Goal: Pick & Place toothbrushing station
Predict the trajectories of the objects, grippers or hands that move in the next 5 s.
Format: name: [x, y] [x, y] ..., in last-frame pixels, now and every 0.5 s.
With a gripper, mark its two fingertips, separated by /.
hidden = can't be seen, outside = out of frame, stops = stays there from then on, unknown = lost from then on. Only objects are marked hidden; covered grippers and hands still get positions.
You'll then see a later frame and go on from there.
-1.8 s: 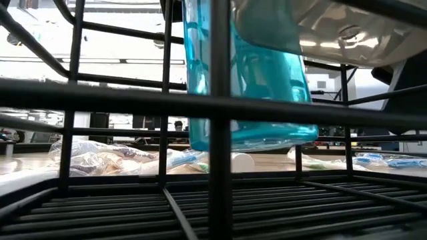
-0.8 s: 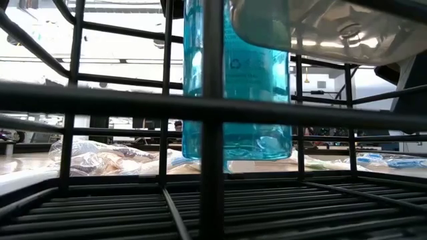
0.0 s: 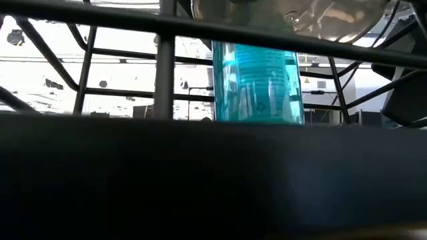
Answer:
blue mouthwash bottle: [257, 95] [263, 110] [261, 110] stops
black wire caddy: [210, 93] [212, 123] stops
left gripper: outside outside outside outside outside outside [207, 95]/[225, 88] [191, 81]/[204, 70] [170, 79]/[181, 69] [169, 78]/[178, 69] [165, 91]/[176, 84]
right gripper: outside outside outside outside outside outside [314, 60]/[332, 77] [290, 68]/[304, 81] [273, 65]/[289, 75] [265, 58]/[282, 68] [264, 58]/[280, 68]

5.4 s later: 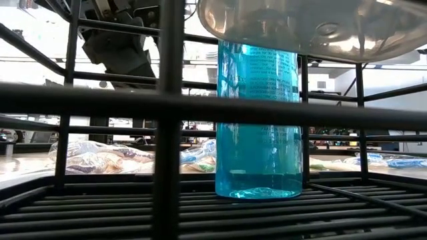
left gripper: [159, 107]/[172, 100] [163, 107]/[175, 100] [163, 107]/[175, 100] [163, 107]/[175, 100] [161, 108]/[174, 102] [154, 109]/[170, 104] [146, 112]/[180, 108] [141, 112]/[181, 108] [137, 107]/[170, 105] stops
right gripper: [264, 60]/[280, 70] [266, 64]/[282, 74] [269, 71]/[284, 82] [272, 77]/[286, 89] [272, 84]/[285, 97] [272, 89]/[286, 102] [276, 90]/[289, 103] [299, 79]/[313, 98] [337, 60]/[351, 88] [389, 127]/[415, 130] [377, 159]/[407, 159]

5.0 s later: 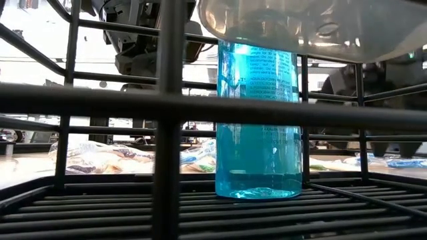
wrapped blue and white toothbrush: [395, 161] [395, 161] [395, 161] [391, 158] [386, 154] [383, 152] hidden [322, 68] hidden hidden hidden
left gripper: [137, 107]/[170, 105] [138, 107]/[171, 106] [138, 107]/[171, 106] [138, 107]/[171, 106] [138, 107]/[171, 106] [140, 104]/[171, 102] [143, 100]/[172, 97] outside outside outside outside
right gripper: [377, 159]/[407, 159] [375, 159]/[399, 160] [375, 161]/[393, 169] [370, 158]/[385, 166] [364, 154]/[377, 161] [335, 108]/[347, 115] [297, 43]/[310, 50] outside outside outside outside

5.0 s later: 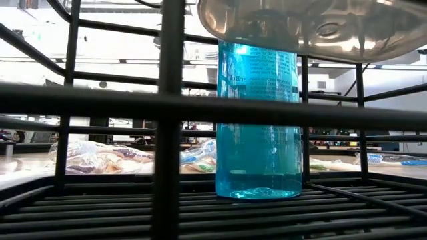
wrapped blue and white toothbrush: hidden hidden hidden hidden [373, 33] [358, 41] [373, 52] [387, 63] [399, 72] stops

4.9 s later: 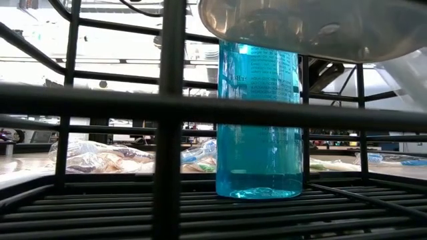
wrapped blue and white toothbrush: [401, 72] [400, 87] [340, 79] [343, 85] [343, 85] [342, 85] [345, 90] [360, 99] [364, 99] [372, 102] [376, 104]

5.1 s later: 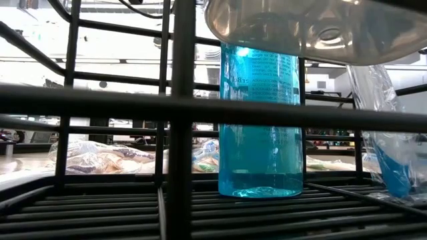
left gripper: outside outside outside outside outside outside outside outside outside [111, 136]/[139, 135] [127, 138]/[147, 140]

